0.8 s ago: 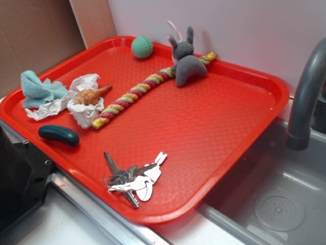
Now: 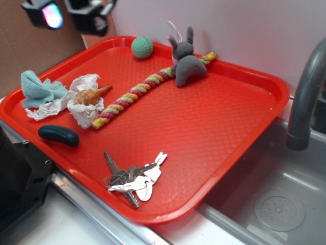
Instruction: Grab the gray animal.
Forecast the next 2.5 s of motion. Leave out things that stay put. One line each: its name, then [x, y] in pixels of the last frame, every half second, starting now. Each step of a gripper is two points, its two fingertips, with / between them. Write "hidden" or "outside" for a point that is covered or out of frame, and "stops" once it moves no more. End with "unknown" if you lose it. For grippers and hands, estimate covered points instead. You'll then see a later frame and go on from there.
gray plush bunny: [187, 61] [187, 61] [187, 61] [190, 60] [195, 59] [149, 46]
robot's right gripper: [64, 27]/[101, 29] [113, 40]/[151, 30] [142, 62]/[176, 56] [168, 65]/[201, 63] [182, 62]/[207, 61] [152, 48]/[176, 46]

